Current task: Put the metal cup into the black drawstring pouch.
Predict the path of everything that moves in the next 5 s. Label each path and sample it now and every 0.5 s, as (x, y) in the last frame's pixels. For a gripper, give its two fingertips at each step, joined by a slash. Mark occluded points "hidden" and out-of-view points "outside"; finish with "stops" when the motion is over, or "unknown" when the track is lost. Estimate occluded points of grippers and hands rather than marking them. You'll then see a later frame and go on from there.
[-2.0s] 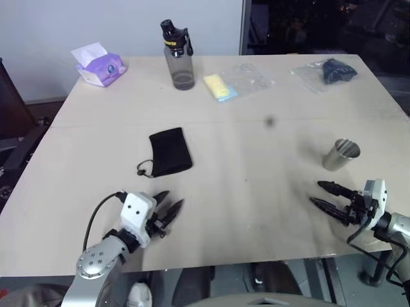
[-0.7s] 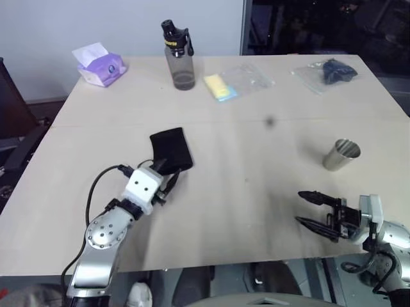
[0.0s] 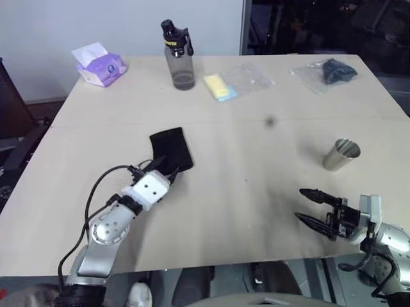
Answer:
black drawstring pouch: (170, 152) (175, 143) (190, 137) (206, 131) (219, 139) (219, 140) (220, 139) (230, 132) (230, 135) (234, 133) (235, 132)
metal cup: (341, 155) (341, 155) (341, 155) (341, 155) (341, 155) (341, 155) (346, 160) (270, 133) (254, 130) (245, 130) (242, 131)
left gripper: (165, 156)/(179, 167) (163, 142)/(177, 154) (177, 134)/(186, 142) (191, 126)/(194, 130) (207, 132)/(209, 135) (209, 134)/(211, 137) (209, 132)/(212, 136) (224, 125)/(228, 129) (232, 131)/(235, 134) (231, 130)/(234, 134) (227, 126)/(230, 129)
right gripper: (299, 190)/(294, 214) (299, 186)/(293, 208) (299, 171)/(290, 192) (299, 155)/(286, 176) (338, 122)/(322, 142) (340, 149)/(331, 164) (349, 155)/(340, 166) (276, 137)/(270, 143) (255, 134)/(250, 138) (246, 128)/(241, 135) (250, 122)/(244, 136)

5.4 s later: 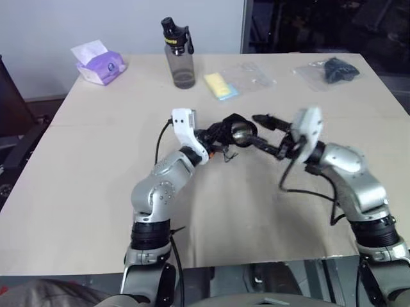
black drawstring pouch: (236, 130) (241, 130) (240, 129) (240, 129) (263, 119) (282, 115) (237, 115) (261, 123) (232, 116) (239, 122) (244, 127)
metal cup: (240, 132) (244, 132) (243, 130) (243, 130) hidden hidden (229, 107) hidden (235, 109) (239, 115) (243, 120)
left gripper: (224, 123)/(227, 126) (230, 120)/(233, 124) (230, 120)/(233, 123) (229, 120)/(233, 123) (229, 109)/(237, 111) (226, 120)/(234, 129) (236, 61)/(247, 73) (243, 64)/(252, 76) (240, 64)/(248, 74) (244, 69)/(253, 79) (247, 70)/(255, 81)
right gripper: (252, 117)/(247, 137) (246, 142)/(237, 154) (232, 147)/(217, 163) (235, 145)/(229, 152) (273, 92)/(269, 96) (288, 42)/(283, 46) (266, 50)/(262, 55) (245, 52)/(242, 58) (241, 51)/(238, 58) (246, 58)/(243, 64) (250, 63)/(247, 69)

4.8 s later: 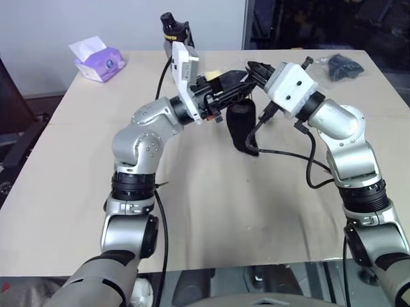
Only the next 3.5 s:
black drawstring pouch: (243, 126) (243, 130) (238, 123) (236, 124) (236, 127) (246, 118) (265, 105) (281, 107)
left gripper: (247, 72)/(256, 82) (248, 71)/(256, 82) (244, 76)/(254, 85) (245, 77)/(252, 85) (246, 78)/(251, 84) (245, 87)/(249, 91) (239, 106)/(243, 108) (211, 128)/(221, 136)
right gripper: (249, 62)/(246, 68) (248, 68)/(245, 72) (249, 57)/(247, 63) (248, 56)/(246, 62) (246, 58)/(244, 63) (266, 35)/(262, 42) (307, 18)/(303, 24) (303, 69)/(293, 83)

